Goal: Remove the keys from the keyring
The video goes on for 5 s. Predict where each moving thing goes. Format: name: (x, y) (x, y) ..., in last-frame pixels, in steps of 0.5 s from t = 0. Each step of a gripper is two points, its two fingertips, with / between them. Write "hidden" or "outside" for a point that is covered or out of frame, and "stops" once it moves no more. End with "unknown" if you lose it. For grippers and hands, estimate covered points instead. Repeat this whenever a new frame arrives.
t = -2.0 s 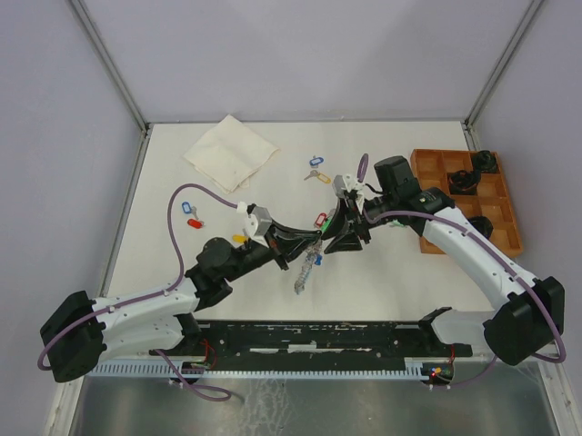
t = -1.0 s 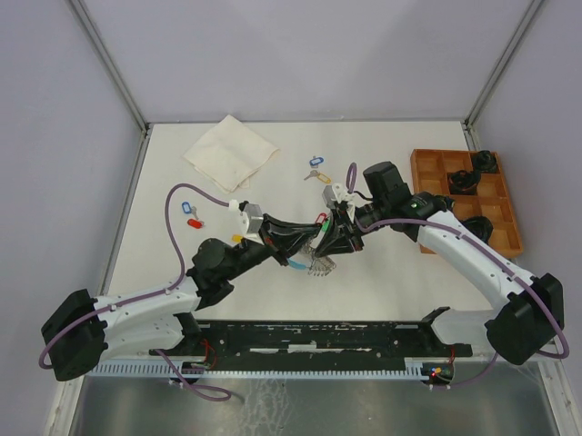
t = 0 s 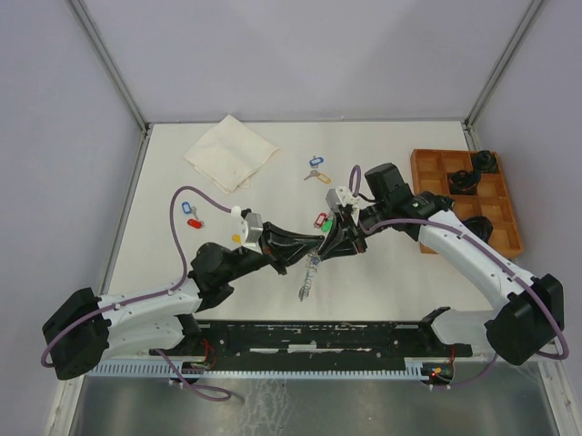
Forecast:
metal keyring holder with blue handle: (308, 274) (306, 273) (302, 267) (300, 259) (309, 255) (309, 268) (312, 272) (313, 277) (314, 277) (317, 275) (318, 281)
key with blue tag: (312, 262) (317, 263) (323, 263) (317, 257) (318, 257) (323, 259) (314, 265) (316, 269) (322, 270) (320, 280) (317, 287)
robot's left gripper: (321, 239)/(321, 239) (319, 238)/(319, 238) (318, 232)/(318, 232) (318, 226)/(318, 226) (317, 223)/(317, 223) (321, 231)/(321, 231) (323, 236)/(323, 236) (322, 244)/(322, 244) (323, 247)/(323, 247) (327, 254)/(327, 254) (327, 262)/(327, 262)
robot's right gripper: (320, 256)/(319, 254) (321, 262)/(320, 259) (319, 256)/(317, 252) (315, 248)/(314, 243) (315, 243)/(315, 243) (317, 244)/(317, 244) (325, 246)/(324, 241) (326, 256)/(323, 241) (324, 254)/(322, 246) (322, 263)/(317, 251) (328, 274)/(322, 263)

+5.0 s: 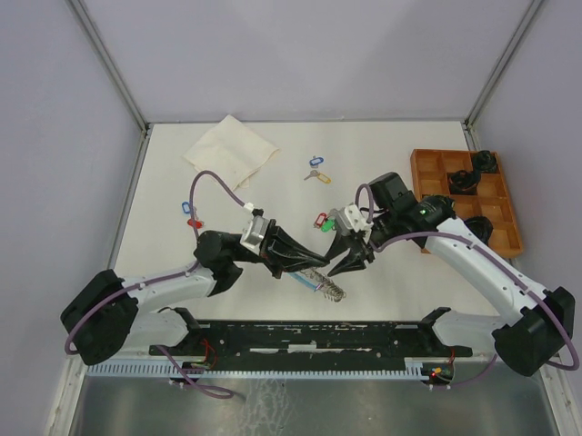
metal keyring holder with blue handle: (317, 281) (323, 286) (322, 283) (321, 280) (321, 279) (317, 276) (313, 270) (315, 253) (309, 249) (296, 256) (304, 260)
key with blue tag: (317, 287) (318, 291) (317, 288) (316, 285) (316, 283) (312, 281) (306, 272) (304, 255) (302, 251) hidden hidden
robot's left gripper: (326, 261)/(326, 261) (330, 264)/(330, 264) (331, 257)/(331, 257) (331, 254)/(331, 254) (329, 255)/(329, 255) (324, 253)/(324, 253) (319, 246)/(319, 246) (311, 231)/(311, 231) (308, 223)/(308, 223) (304, 226)/(304, 226) (306, 231)/(306, 231)
robot's right gripper: (328, 273)/(322, 262) (325, 270)/(322, 262) (324, 269)/(322, 263) (320, 262)/(320, 262) (321, 264)/(320, 263) (319, 258)/(319, 258) (310, 249)/(310, 249) (307, 231)/(307, 231) (304, 227)/(304, 227) (310, 233)/(311, 225) (322, 254)/(319, 240)

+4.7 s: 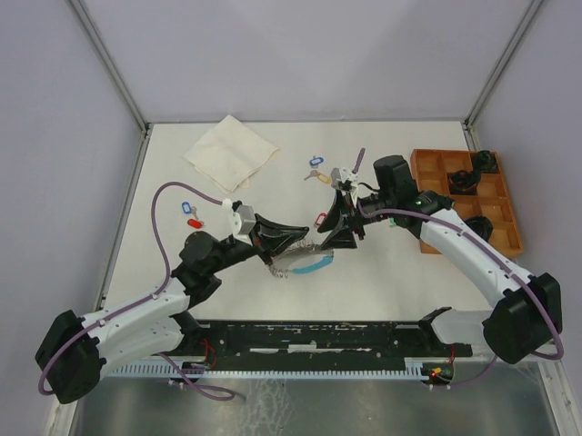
key with blue tag: hidden hidden (303, 263) (306, 259) (311, 253) (313, 253) hidden hidden hidden hidden hidden
robot's left gripper: (305, 230)/(305, 230) (307, 230)/(307, 230) (308, 230)/(308, 230) (310, 230)/(310, 230) (306, 221)/(306, 221) (313, 222)/(313, 222) stops
robot's right gripper: (320, 245)/(318, 230) (327, 278)/(319, 263) (320, 258)/(317, 246) (314, 250)/(312, 241) (318, 251)/(316, 241) (313, 241)/(312, 233) (311, 235)/(311, 234) (312, 234)/(312, 234) (317, 240)/(317, 240) (328, 257)/(326, 249) (320, 237)/(321, 227)

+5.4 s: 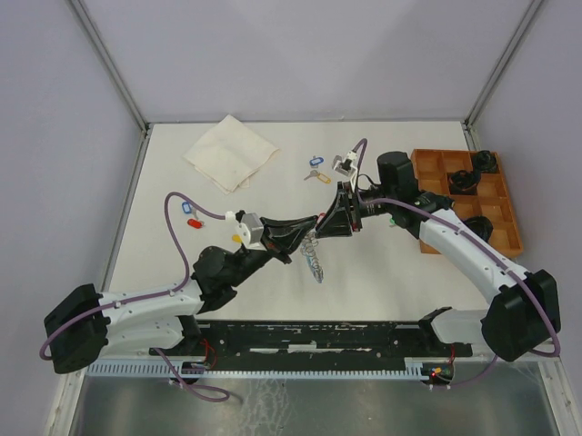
robot's right gripper: (316, 233)/(316, 228) (319, 235)/(319, 235) (326, 242)/(326, 239) (322, 241)/(323, 233) (318, 243)/(318, 238) (316, 246)/(316, 241) (314, 246)/(314, 243) (311, 245)/(311, 241) stops

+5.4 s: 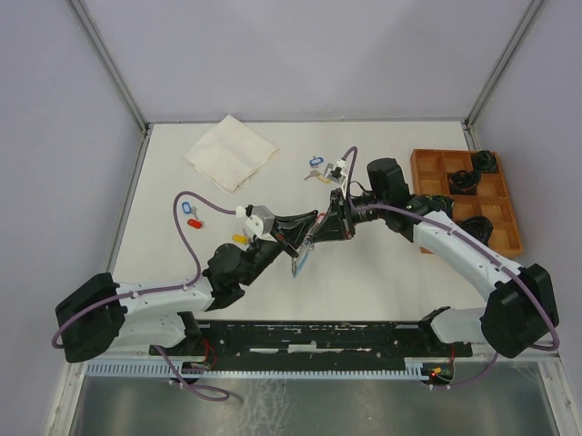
metal keyring holder with blue handle: (303, 252) (310, 249) (315, 250) (319, 254) (321, 257) (316, 261) (308, 264) (310, 266) (320, 274) (324, 281) (325, 277)
key with blue tag: (310, 247) (317, 243) hidden hidden (306, 252) (309, 255) (313, 259) (317, 264) (321, 280) stops
robot's left gripper: (315, 214)/(315, 214) (316, 211)/(316, 211) (320, 212)/(320, 212) (322, 217)/(322, 217) (323, 222)/(323, 222) (324, 224)/(324, 224) (324, 233)/(324, 233) (327, 242)/(327, 242) (334, 253)/(334, 253) stops
robot's right gripper: (311, 238)/(311, 237) (320, 238)/(320, 238) (325, 257)/(325, 247) (336, 253)/(335, 241) (330, 224)/(330, 224) (327, 247)/(327, 247) (333, 241)/(333, 237) (330, 242)/(325, 221) (332, 254)/(327, 241) (331, 260)/(326, 252) (328, 262)/(324, 256)

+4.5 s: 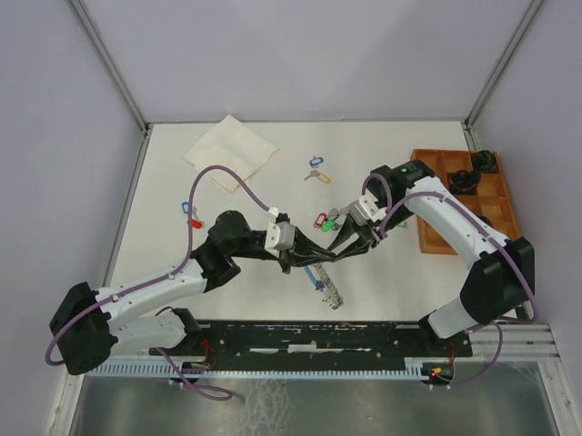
metal keyring holder with blue handle: (325, 282) (326, 277) (327, 278) (329, 273) (331, 265) (327, 258) (322, 251) (317, 244) (310, 238) (304, 233) (300, 229)
key with blue tag: (319, 285) (320, 280) (323, 282) (325, 277) (327, 270) (323, 264) (317, 259) (311, 252) (305, 245) (299, 238) (295, 233)
robot's left gripper: (335, 257)/(335, 257) (337, 255)/(337, 255) (337, 252)/(337, 252) (333, 251)/(333, 251) (329, 246)/(329, 246) (327, 234)/(327, 234) (324, 223)/(324, 223) (321, 215)/(321, 215) (309, 210)/(309, 210) (306, 208)/(306, 208) (305, 201)/(305, 201)
robot's right gripper: (331, 260)/(326, 252) (327, 262)/(324, 257) (324, 261)/(324, 261) (324, 254)/(324, 254) (325, 249)/(325, 249) (322, 238)/(322, 238) (320, 228)/(320, 228) (315, 225)/(315, 225) (305, 219)/(305, 219) (304, 209)/(304, 209) (305, 204)/(305, 204)

